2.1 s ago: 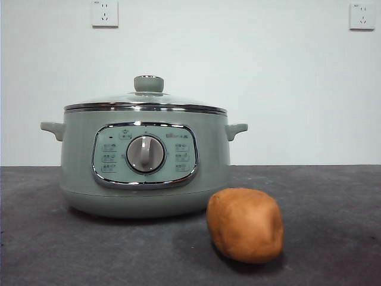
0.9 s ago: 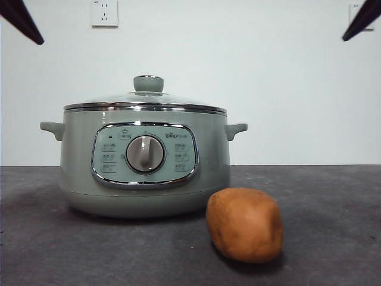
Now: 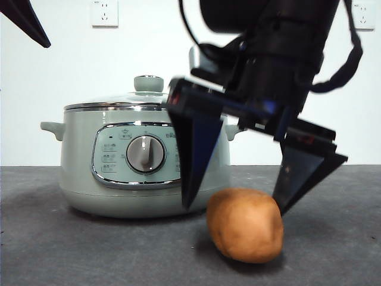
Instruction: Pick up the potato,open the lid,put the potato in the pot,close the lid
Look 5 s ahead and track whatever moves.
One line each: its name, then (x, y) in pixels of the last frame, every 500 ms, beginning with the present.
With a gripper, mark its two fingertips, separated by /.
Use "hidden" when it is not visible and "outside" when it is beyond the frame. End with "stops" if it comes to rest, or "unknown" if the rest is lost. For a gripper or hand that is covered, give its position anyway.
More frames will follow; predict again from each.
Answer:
orange-brown potato: (245, 225) (251, 219) (313, 122) (347, 66) (344, 64) (310, 54) (245, 36) (176, 85) hidden hidden hidden
glass pot lid with green knob: (146, 100) (146, 100) (146, 100) (146, 100) (146, 100) (133, 85) (109, 54) (55, 50) (30, 52) (44, 51) (98, 48)
left gripper: (49, 46)/(0, 90) (60, 45)/(9, 84) (137, 45)/(92, 69) (169, 75)/(131, 84) (165, 83)/(136, 86) (152, 69)/(126, 69) (129, 36)/(104, 35) (74, 33)/(50, 31) (49, 35)/(25, 33) (63, 33)/(39, 32) (121, 26)/(96, 23)
right gripper: (186, 209)/(276, 218) (222, 235)/(287, 224) (286, 134)/(349, 124) (322, 75)/(373, 68) (317, 73)/(369, 66) (282, 62)/(335, 59) (215, 41)/(271, 46) (153, 90)/(196, 94) (132, 150)/(173, 153) (145, 76)/(205, 85) (256, 20)/(318, 34)

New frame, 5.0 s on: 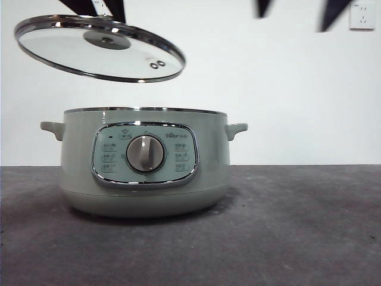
glass pot lid with green knob: (100, 48) (129, 81) (142, 97) (146, 100) stops
left gripper: (123, 26)/(98, 23) (151, 64)/(127, 60) (161, 82)/(136, 83) (167, 84)/(138, 86) (175, 79)/(136, 86) outside outside outside outside outside outside

